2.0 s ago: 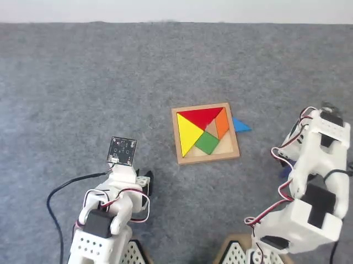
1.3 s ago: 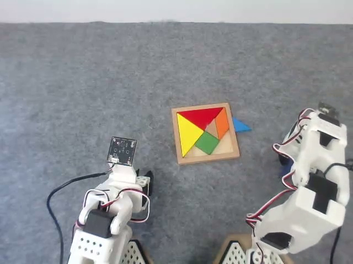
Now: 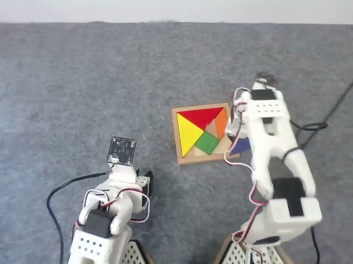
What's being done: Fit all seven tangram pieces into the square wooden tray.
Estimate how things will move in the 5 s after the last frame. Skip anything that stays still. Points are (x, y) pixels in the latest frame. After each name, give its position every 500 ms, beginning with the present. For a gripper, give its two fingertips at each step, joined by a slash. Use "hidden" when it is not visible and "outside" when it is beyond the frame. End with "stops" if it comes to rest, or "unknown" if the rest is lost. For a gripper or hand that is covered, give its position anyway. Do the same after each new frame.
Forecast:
purple triangle piece: (243, 145) (229, 142) (224, 143) stops
small blue triangle piece: hidden hidden hidden hidden (240, 126) (240, 126) (241, 127) (241, 127) (244, 133) (266, 144) (259, 144)
right gripper: (236, 140)/(252, 145) (222, 137)/(238, 142) (217, 137)/(233, 142) (222, 133)/(240, 138) (238, 124)/(256, 128) (237, 125)/(254, 127) (236, 125)/(253, 125) (234, 125)/(252, 124) (237, 130)/(249, 129) (260, 142)/(272, 140) (254, 146)/(264, 139)

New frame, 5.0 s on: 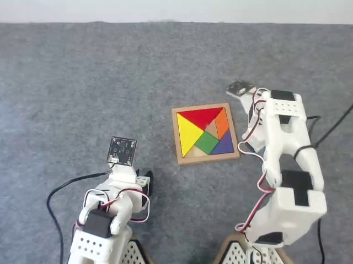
small blue triangle piece: (259, 144) hidden hidden hidden (203, 148) (197, 147) (194, 148) stops
right gripper: (254, 146)/(264, 139) (258, 147)/(266, 139) (246, 147)/(254, 141) (224, 146)/(234, 144) (201, 145)/(213, 147) (190, 144)/(203, 147) (187, 139)/(201, 143) (189, 135)/(204, 137) (195, 142)/(207, 141) (201, 148)/(211, 145) (206, 152)/(215, 147)

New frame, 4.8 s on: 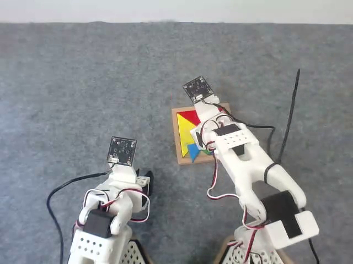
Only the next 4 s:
right gripper: (204, 152)/(213, 147) (209, 153)/(218, 148) (205, 153)/(214, 149) (203, 155)/(212, 151) (206, 156)/(215, 151) (202, 156)/(210, 151) (211, 154)/(219, 150) (229, 160)/(237, 157) (240, 170)/(249, 168)

